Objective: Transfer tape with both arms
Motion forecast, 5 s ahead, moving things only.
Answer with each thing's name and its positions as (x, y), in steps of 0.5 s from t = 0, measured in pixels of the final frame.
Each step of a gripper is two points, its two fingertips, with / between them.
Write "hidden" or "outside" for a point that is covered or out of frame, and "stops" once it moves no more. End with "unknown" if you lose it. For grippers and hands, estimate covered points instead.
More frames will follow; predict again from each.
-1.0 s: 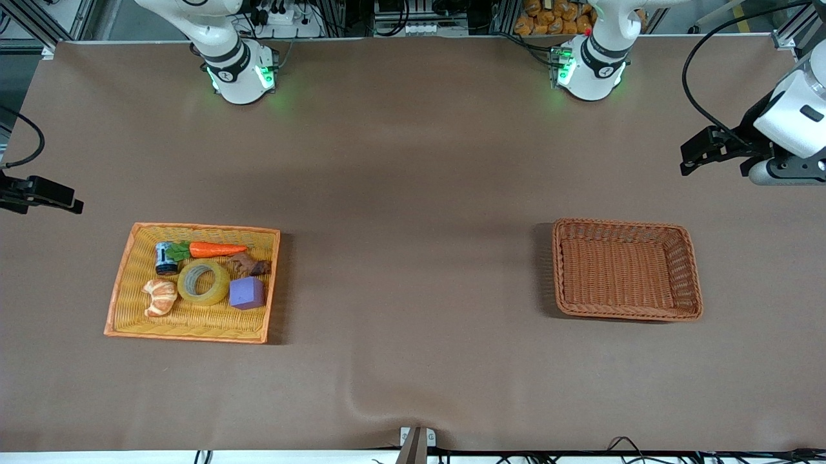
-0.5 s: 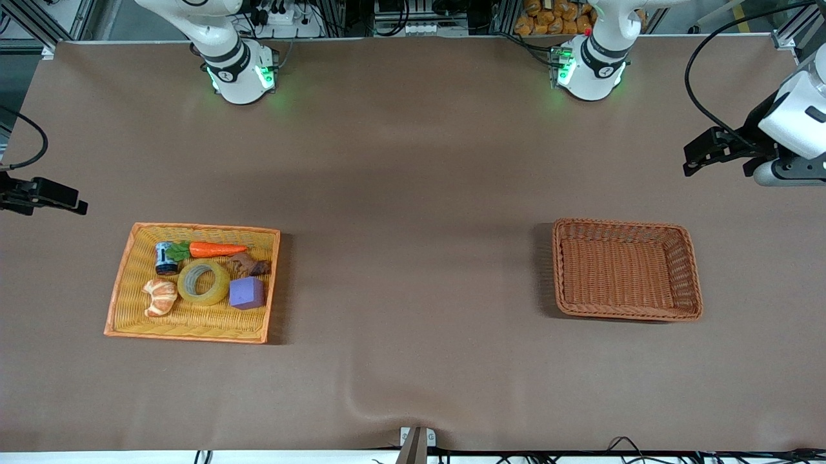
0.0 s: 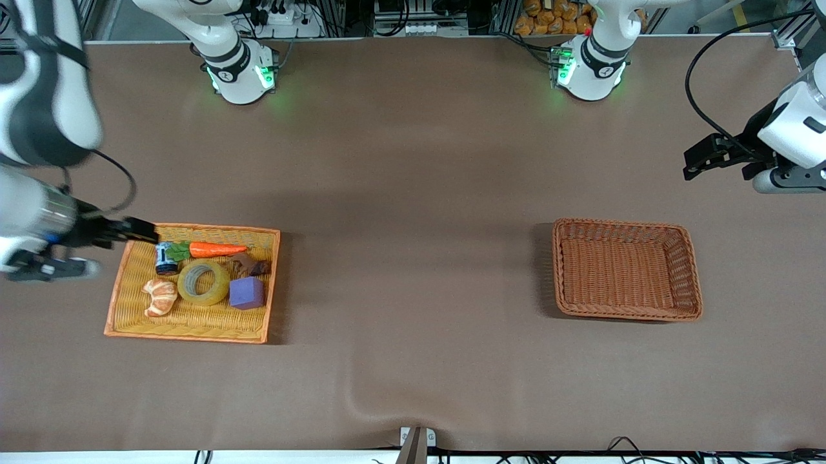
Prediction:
yellow tape roll: (204, 282) (204, 282) (204, 282) (218, 279) (339, 250) (433, 248) (443, 244) (443, 244) (445, 244) (479, 253) (512, 261)
robot's left gripper: (687, 176)/(741, 176) (682, 180)/(735, 179) (662, 203)/(713, 204) (642, 211)/(692, 213) (589, 217)/(636, 214) (537, 236)/(580, 231) (516, 246)/(556, 241) (469, 242)/(505, 243) (449, 249)/(481, 251) (451, 250)/(469, 251) (477, 256)/(486, 256)
robot's right gripper: (114, 245)/(158, 241) (188, 279)/(222, 270) (214, 277)/(228, 273) (209, 279)/(217, 277) (349, 239)/(359, 237) (449, 241)/(457, 240) (410, 249)/(441, 246) (248, 266)/(289, 266) (115, 222)/(161, 228) (36, 177)/(89, 183) (30, 180)/(82, 185)

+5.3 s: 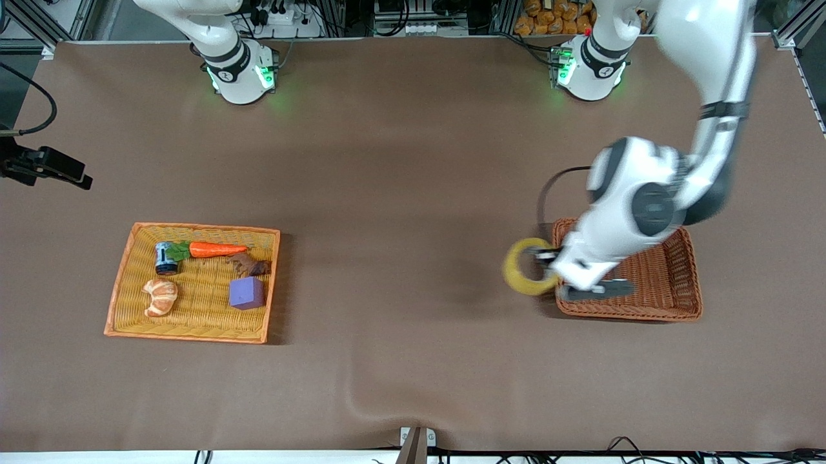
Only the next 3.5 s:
yellow tape roll: (529, 266) (597, 257) (623, 259) stops
robot's left gripper: (551, 265)/(560, 264) (632, 260)/(641, 259) (638, 263)/(649, 263) (651, 280)/(692, 286) (700, 256)/(755, 263) (713, 207)/(769, 208) (727, 185)/(785, 184) (713, 167)/(771, 167)
robot's right gripper: (37, 181)/(88, 184) (41, 184)/(91, 187) (46, 184)/(95, 187) (47, 184)/(96, 187) (48, 185)/(96, 187) (52, 187)/(100, 189) stops

